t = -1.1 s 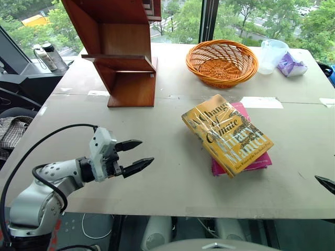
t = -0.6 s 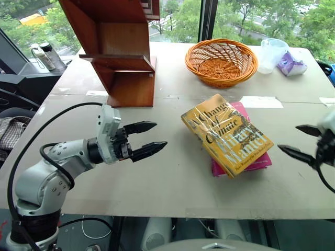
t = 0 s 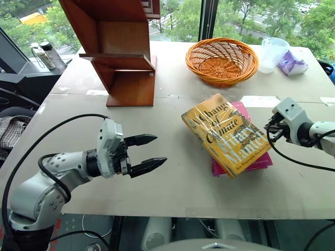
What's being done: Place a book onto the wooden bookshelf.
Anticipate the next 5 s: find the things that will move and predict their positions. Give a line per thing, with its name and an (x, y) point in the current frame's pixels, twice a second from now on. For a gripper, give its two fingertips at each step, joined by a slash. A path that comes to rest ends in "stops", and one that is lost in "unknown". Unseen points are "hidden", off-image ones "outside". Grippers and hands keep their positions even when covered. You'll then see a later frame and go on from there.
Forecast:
yellow hardcover book: (227, 134) (224, 134) (224, 134) (224, 134) (224, 134) (217, 129) (194, 104) (171, 47) (152, 11) (127, 29) (121, 44)
left gripper: (158, 137)/(167, 158) (155, 143)/(165, 165) (166, 141)/(175, 149) (191, 141)/(195, 137) (206, 137)/(209, 130) (201, 133)/(203, 126) (179, 113)/(182, 109) (155, 56)/(159, 55) (140, 14)/(142, 7) (121, 32)/(122, 22) (116, 47)/(117, 37)
right gripper: (258, 140)/(263, 129) (246, 138)/(248, 130) (274, 147)/(281, 130) (283, 151)/(291, 120) (282, 147)/(288, 115) (274, 147)/(279, 116) (271, 142)/(277, 112) (275, 121)/(284, 91) (280, 98)/(293, 68) (276, 104)/(289, 75) (274, 109)/(289, 81)

